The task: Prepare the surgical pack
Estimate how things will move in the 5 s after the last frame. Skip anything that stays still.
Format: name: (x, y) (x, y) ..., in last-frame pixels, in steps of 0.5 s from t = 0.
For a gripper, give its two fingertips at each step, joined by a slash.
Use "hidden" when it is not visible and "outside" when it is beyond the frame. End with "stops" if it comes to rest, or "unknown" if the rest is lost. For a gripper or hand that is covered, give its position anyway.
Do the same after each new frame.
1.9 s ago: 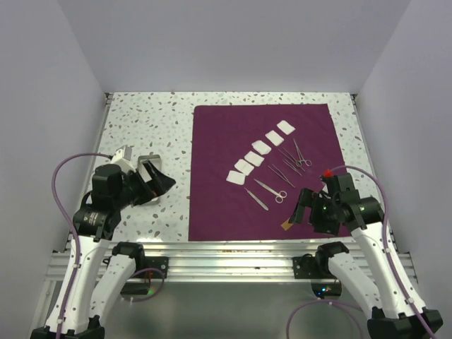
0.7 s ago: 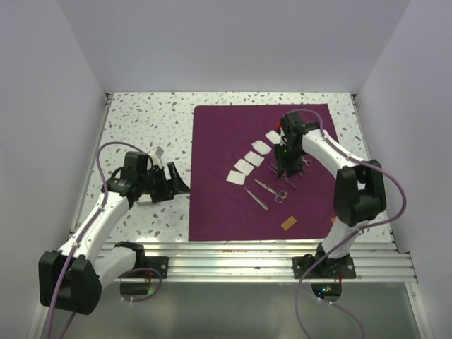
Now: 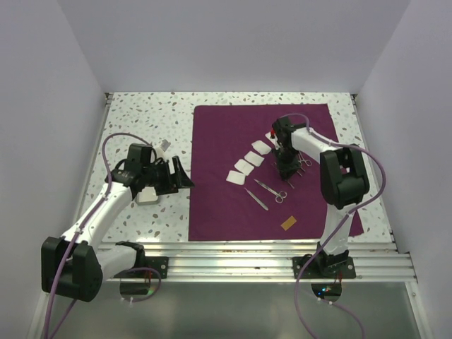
steel tweezers: (283, 176) (256, 182) (228, 189) (219, 188) (211, 180) (165, 177) (145, 182) stops
steel tweezers: (292, 166) hidden hidden hidden hidden (292, 166) (292, 166) (292, 166) (291, 163) (289, 162) (289, 155)
thin steel tweezers: (291, 159) hidden hidden hidden hidden hidden (291, 159) (291, 159) (290, 161) (287, 169) (283, 161)
robot's left gripper: (179, 190)/(194, 185) (187, 185)/(200, 181) (209, 180)/(215, 178) (215, 182)/(218, 180) (215, 175)/(215, 175) (156, 175)/(156, 175) (144, 177)/(144, 177) (143, 173)/(149, 173) (145, 170)/(154, 170) (150, 168)/(160, 167) (171, 161)/(187, 157)
robot's right gripper: (283, 178)/(287, 178) (281, 176)/(281, 176) (227, 193)/(227, 193) (219, 190)/(219, 190) (213, 185)/(224, 189) (246, 178)/(267, 175) (268, 170)/(288, 169) (287, 159)/(298, 156) (285, 157)/(293, 156) (287, 156)/(289, 155) (289, 146)/(291, 146)

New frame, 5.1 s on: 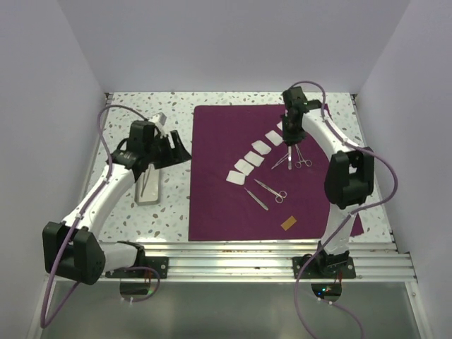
steel tweezers: (290, 154) (285, 169) (282, 163) (265, 170) (249, 177) (235, 180) (211, 174) (171, 178) (150, 181) (149, 181) hidden
thin steel tweezers: (282, 160) (278, 175) (275, 170) (273, 169) (270, 169) (270, 169) (270, 169) (270, 169) (270, 169) (271, 168) (238, 169)
robot's left gripper: (175, 161)/(191, 157) (216, 168)/(231, 166) (218, 170)/(233, 169) (221, 171)/(236, 170) (234, 173)/(248, 175) (238, 178)/(246, 179) (207, 173)/(207, 173) (150, 179)/(150, 179) (147, 179)/(150, 179) (146, 169)/(165, 166) (207, 170)/(223, 170)
robot's right gripper: (289, 144)/(290, 144) (284, 158)/(286, 158) (279, 154)/(280, 154) (281, 147)/(282, 146) (246, 168)/(247, 168) (240, 170)/(241, 171) (238, 159)/(254, 163) (265, 168)/(275, 169) (267, 167)/(278, 167) (272, 167)/(272, 167) (237, 164)/(237, 164)

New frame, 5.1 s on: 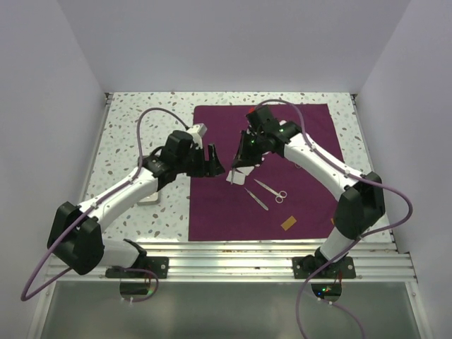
thin steel tweezers: (234, 169) (228, 171) (182, 162) (147, 178) (138, 183) (138, 183) (138, 183) hidden hidden hidden hidden
robot's left gripper: (208, 170)/(224, 170) (219, 173)/(230, 173) (188, 168)/(188, 168) (142, 173)/(142, 173) (141, 179)/(150, 176) (144, 174)/(153, 171) (170, 166)/(185, 163) (200, 166)/(216, 165) (202, 157)/(217, 158) (202, 159)/(218, 160) (205, 161)/(220, 162)
robot's right gripper: (234, 165)/(235, 165) (227, 167)/(227, 167) (237, 162)/(249, 164) (291, 157)/(300, 157) (295, 146)/(302, 146) (296, 145)/(297, 145) (300, 144)/(300, 144) (294, 142)/(302, 143) stops

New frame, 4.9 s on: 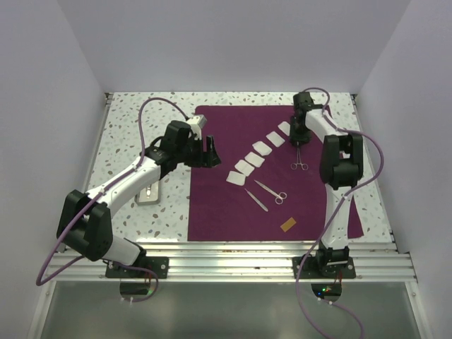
ring-handled forceps: (299, 157) (299, 158) (296, 159) (294, 163) (293, 165) (293, 165) (293, 164) (293, 162) (291, 158) (286, 156) (276, 160)
robot's left gripper: (205, 160)/(220, 161) (205, 161)/(220, 161) (210, 161)/(225, 161) (249, 155)/(261, 158) (270, 153)/(282, 157) (262, 152)/(275, 157) (260, 156)/(273, 160) (262, 155)/(275, 159) (264, 156)/(276, 160) stops
robot's right gripper: (294, 145)/(300, 145) (296, 146)/(299, 146) (298, 146)/(298, 146) (300, 148)/(300, 148) (293, 154)/(299, 155) (290, 162)/(295, 162) (292, 162)/(294, 162) (293, 161)/(294, 161) (293, 156)/(294, 156) (284, 148)/(284, 148) (274, 157)/(275, 157)

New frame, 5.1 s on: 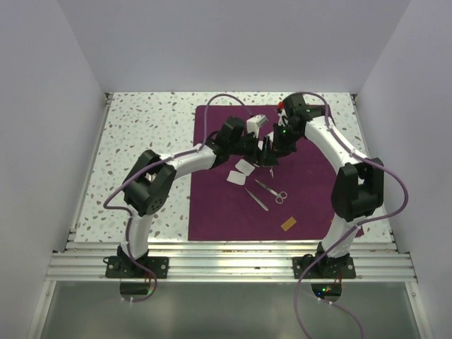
ring-handled forceps: (273, 162) (273, 162) (271, 162) hidden (155, 180) (153, 183) (152, 186) stops
steel scalpel handle: (257, 200) (257, 200) (257, 200) (257, 200) (257, 200) (257, 200) (257, 200) (257, 200) (254, 195) (238, 188) (216, 180)
robot's left gripper: (267, 159)/(278, 163) (266, 166)/(276, 171) (268, 172)/(268, 172) (184, 158)/(184, 158) (152, 186)/(152, 186) (143, 186)/(150, 186) (147, 180)/(156, 179) (163, 172)/(176, 169) (214, 186)/(227, 186) (236, 190)/(249, 190) (238, 184)/(238, 184)
robot's right gripper: (272, 158)/(272, 158) (273, 157)/(273, 157) (270, 158)/(272, 159) (269, 156)/(282, 156) (256, 180)/(266, 178) (246, 192)/(255, 188) (246, 190)/(251, 188) (250, 187)/(250, 187) (247, 179)/(247, 179) (243, 178)/(243, 178) (236, 173)/(236, 173)

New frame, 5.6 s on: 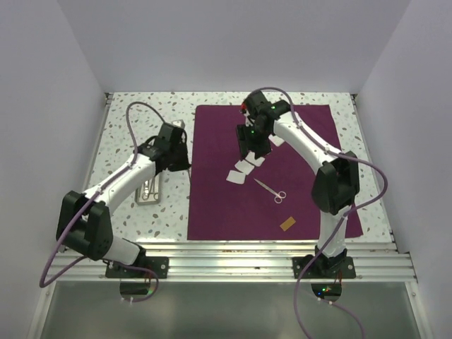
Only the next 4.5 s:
steel scalpel handle: (189, 170) (153, 182) (153, 185) (153, 185) (153, 185) (153, 185) (153, 185) hidden hidden (153, 185)
steel scissors: (271, 191) (271, 191) (271, 191) (271, 191) (271, 192) (272, 191) (256, 178) (222, 163) (197, 167) (160, 179)
robot's left gripper: (188, 167)/(188, 167) (147, 181)/(147, 181) (141, 179)/(151, 178) (144, 175)/(155, 174) (147, 171)/(159, 169) (149, 168)/(163, 165) (180, 169)/(192, 167) (206, 174)/(216, 173) (210, 175)/(210, 175) (151, 171)/(151, 171)
robot's right gripper: (242, 160)/(254, 158) (257, 181)/(268, 177) (265, 189)/(275, 185) (263, 187)/(269, 184) (266, 187)/(267, 186) (269, 185)/(270, 184) (255, 172)/(257, 171) (217, 156)/(218, 156) (207, 153)/(213, 154) (240, 150)/(249, 152)

